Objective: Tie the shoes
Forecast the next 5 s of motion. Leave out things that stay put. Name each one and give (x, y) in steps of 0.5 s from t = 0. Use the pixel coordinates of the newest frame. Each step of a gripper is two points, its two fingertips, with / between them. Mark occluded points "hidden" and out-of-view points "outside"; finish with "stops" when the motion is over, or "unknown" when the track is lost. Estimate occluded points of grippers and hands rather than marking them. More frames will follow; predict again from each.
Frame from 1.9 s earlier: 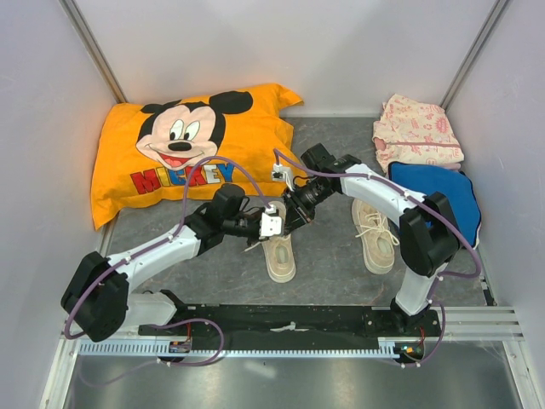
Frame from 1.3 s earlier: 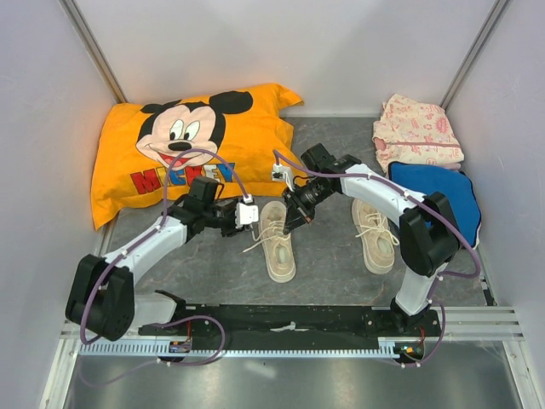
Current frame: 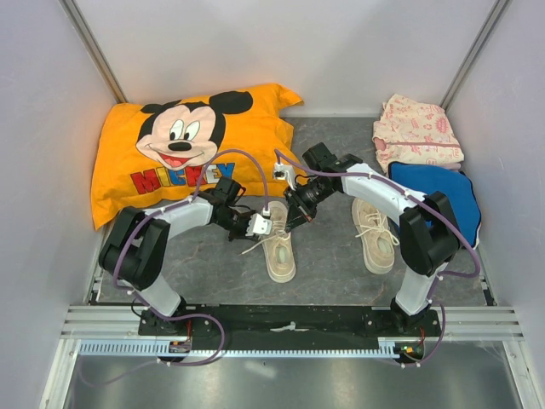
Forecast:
robot's left gripper: (258, 240)/(258, 240) (253, 230)/(253, 230) (253, 257)/(253, 257) (282, 247)/(282, 247) (285, 240)/(285, 240) stops
robot's right gripper: (286, 230)/(286, 230) (286, 222)/(286, 222) (284, 217)/(284, 217) (280, 217)/(280, 217) (271, 219)/(273, 217) (281, 221)/(287, 216) (285, 229)/(289, 225) (286, 230)/(286, 229) stops

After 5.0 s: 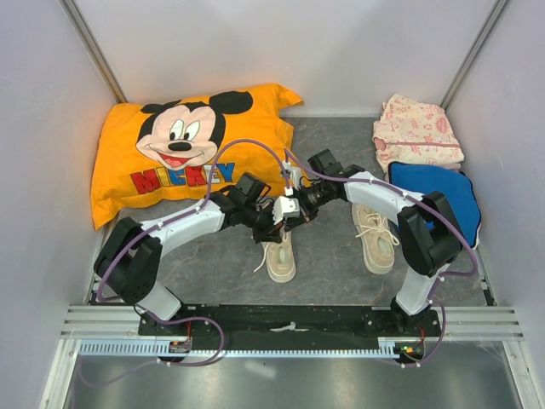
robot's right gripper: (285, 229)/(285, 229) (285, 230)/(285, 230) (286, 229)/(286, 229) (293, 223)/(294, 222) (288, 228)/(288, 228) stops

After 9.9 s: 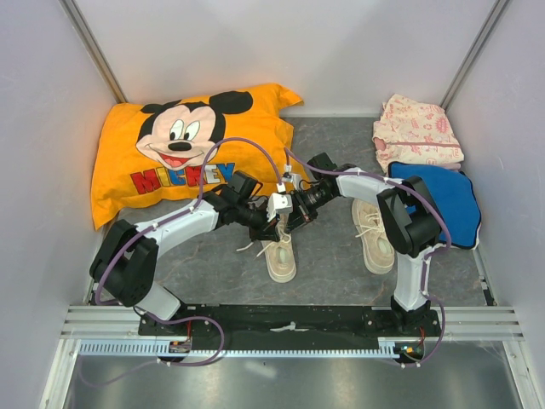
robot's left gripper: (280, 240)/(280, 240) (280, 240)/(280, 240) (280, 240)/(280, 240) (279, 240)/(279, 240) (279, 240)/(279, 240) (282, 241)/(282, 241) (284, 241)/(284, 241) (284, 241)/(284, 241) (277, 235)/(277, 247) (262, 212)/(265, 223) (275, 215)/(277, 224)

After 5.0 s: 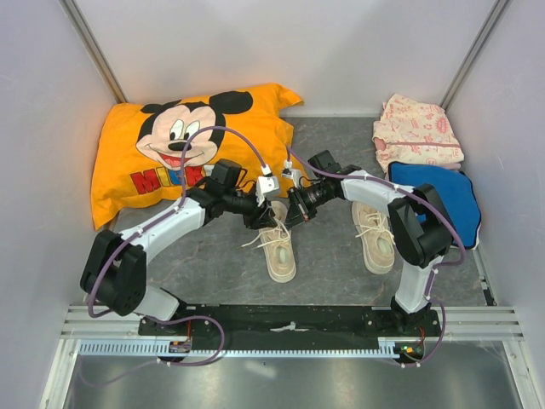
robot's left gripper: (275, 216)/(277, 224) (272, 227)/(272, 227) (263, 231)/(263, 231) (259, 226)/(259, 226) (259, 219)/(262, 226) (255, 224)/(256, 235) (267, 244)/(266, 252) (270, 234)/(268, 243) (272, 231)/(271, 238) (272, 237)/(272, 237) (270, 240)/(270, 240)
robot's right gripper: (284, 229)/(284, 229) (289, 232)/(289, 232) (300, 236)/(300, 236) (302, 237)/(302, 237) (302, 237)/(302, 237) (301, 239)/(303, 238) (298, 231)/(301, 227) (302, 233)/(304, 230) (305, 236)/(305, 236) (304, 251)/(305, 248) (302, 220)/(303, 216)

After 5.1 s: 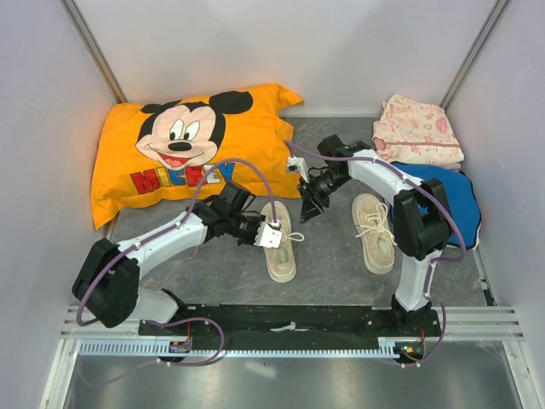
robot's left gripper: (271, 240)/(271, 240) (271, 240)/(271, 240) (271, 240)/(271, 240) (271, 240)/(271, 240) (271, 240)/(271, 240) (271, 241)/(271, 241) (271, 241)/(271, 241) (256, 246)/(256, 246) (252, 251)/(252, 251) stops
robot's right gripper: (300, 222)/(300, 218) (286, 230)/(286, 227) (287, 234)/(287, 231) (290, 233)/(290, 229) (290, 233)/(291, 226) (288, 237)/(288, 227) (286, 234)/(286, 234) (289, 231)/(289, 231) (290, 236)/(290, 231) (286, 235)/(285, 227) (286, 237)/(286, 234)

